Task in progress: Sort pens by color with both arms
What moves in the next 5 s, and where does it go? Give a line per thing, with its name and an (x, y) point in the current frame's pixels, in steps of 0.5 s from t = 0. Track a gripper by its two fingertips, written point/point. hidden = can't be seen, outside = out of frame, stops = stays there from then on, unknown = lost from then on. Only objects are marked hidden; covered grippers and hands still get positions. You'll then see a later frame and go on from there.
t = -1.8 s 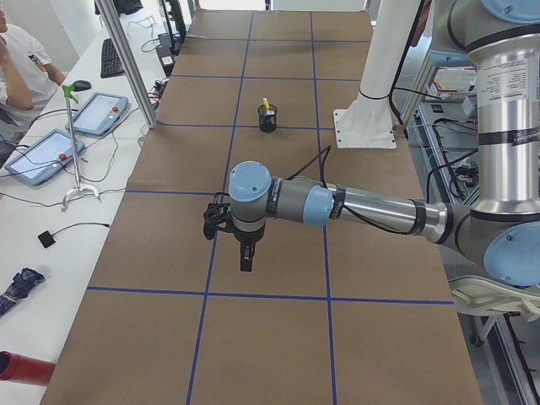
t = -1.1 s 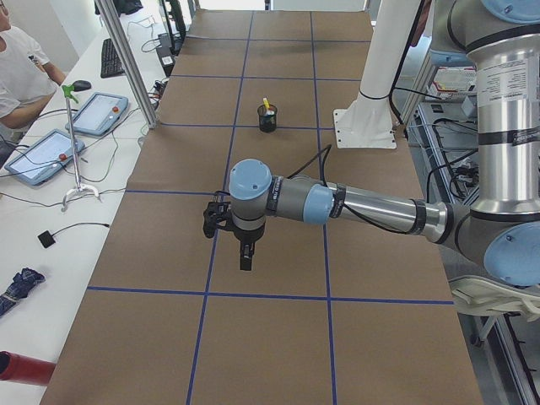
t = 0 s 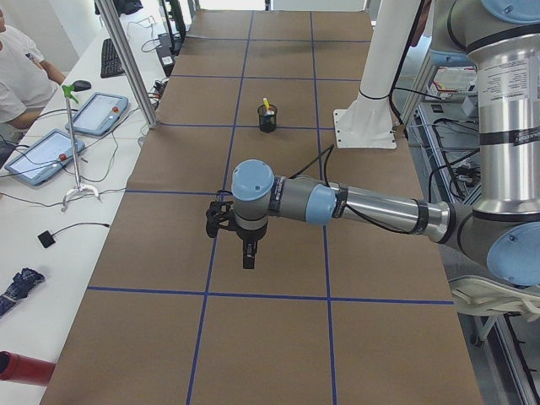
robot's left gripper: (249, 264)/(252, 235) (251, 259)/(253, 230) (252, 257)/(252, 228) (251, 255)/(251, 226) (251, 255)/(251, 225) (251, 254)/(251, 225) (251, 254)/(251, 225) (249, 243)/(244, 215) (250, 208)/(243, 183) (250, 157)/(240, 137) (260, 133)/(248, 117)
robot's right gripper: (267, 11)/(268, 5) (267, 11)/(267, 5) (266, 11)/(267, 5) (266, 12)/(267, 6) (266, 14)/(266, 9) (261, 20)/(263, 15) (253, 26)/(257, 22) (254, 27)/(258, 24) (258, 25)/(261, 21) (260, 23)/(263, 19) (262, 23)/(264, 19)

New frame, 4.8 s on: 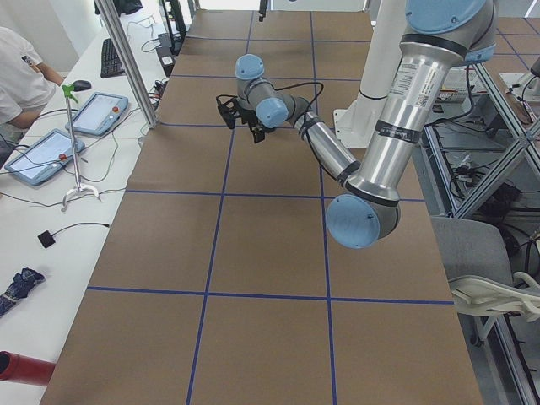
robot's left gripper: (256, 142)/(245, 125) (263, 125)/(249, 111) (264, 120)/(248, 109) (272, 119)/(256, 108) (275, 119)/(259, 109) (274, 119)/(261, 111) (270, 116)/(265, 113) (270, 110)/(267, 108) (265, 94)/(262, 92) (248, 86)/(245, 83) (231, 81)/(228, 77)

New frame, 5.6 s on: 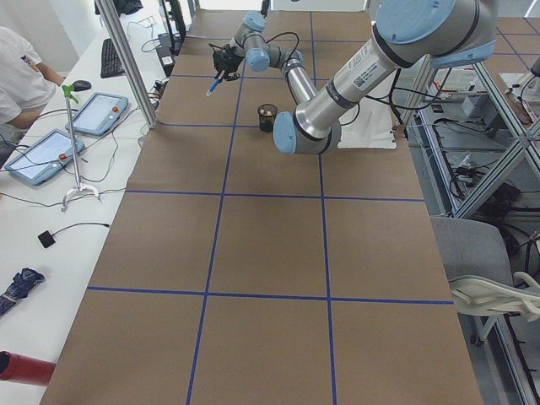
blue marker: (215, 85) (218, 88) (221, 91) (224, 94) (227, 97) (229, 97) (232, 100) (236, 107) (240, 113) stops
robot's left gripper: (219, 82)/(216, 79) (221, 89)/(218, 86) (224, 91)/(221, 88) (228, 93)/(225, 90) (232, 96)/(229, 94) (232, 96)/(229, 94) (233, 89)/(229, 84) (238, 90)/(226, 75) (237, 87)/(227, 70) (235, 112)/(231, 94) (231, 141)/(235, 126)

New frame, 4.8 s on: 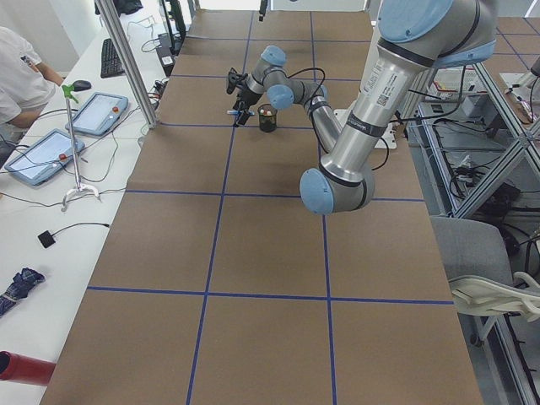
robot's left gripper: (234, 127)/(234, 111) (227, 159)/(234, 144) (220, 184)/(231, 169) (222, 196)/(232, 179) (225, 203)/(235, 185) (225, 212)/(236, 193) stops
robot's right gripper: (261, 22)/(263, 17) (256, 22)/(259, 18) (252, 34)/(256, 31) (250, 55)/(256, 53) (254, 73)/(263, 69) (258, 92)/(267, 84) (259, 111)/(266, 102) (261, 118)/(267, 110) stops

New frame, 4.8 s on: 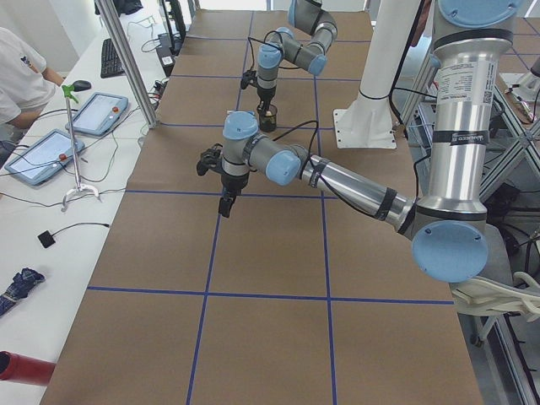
white marker with red cap: (267, 119) (266, 117) (265, 114) (265, 105) (264, 89) (240, 87) (232, 93) (228, 100) (223, 108) (225, 113) (227, 118)
robot's right gripper: (263, 117)/(267, 111) (265, 116)/(267, 112) (265, 112)/(266, 109) (270, 99)/(271, 96) (266, 83)/(268, 81) (243, 78)/(245, 76) (219, 90)/(221, 88) (222, 103)/(224, 102) (227, 104)/(229, 103) (230, 106)/(231, 105) (231, 107)/(232, 105)

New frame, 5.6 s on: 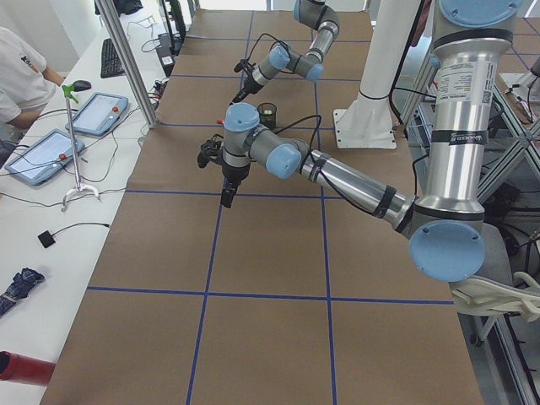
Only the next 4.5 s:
robot's left gripper: (227, 206)/(237, 185) (227, 204)/(235, 183) (222, 181)/(226, 160) (237, 144)/(240, 125) (251, 132)/(255, 116) (254, 124)/(257, 108) (253, 119)/(255, 104) (259, 116)/(260, 108) (263, 116)/(263, 109) (265, 112)/(265, 112)
robot's right gripper: (231, 106)/(234, 104) (235, 98)/(239, 94) (238, 73)/(242, 69) (246, 57)/(250, 50) (250, 42)/(253, 34) (253, 35)/(254, 28) stops

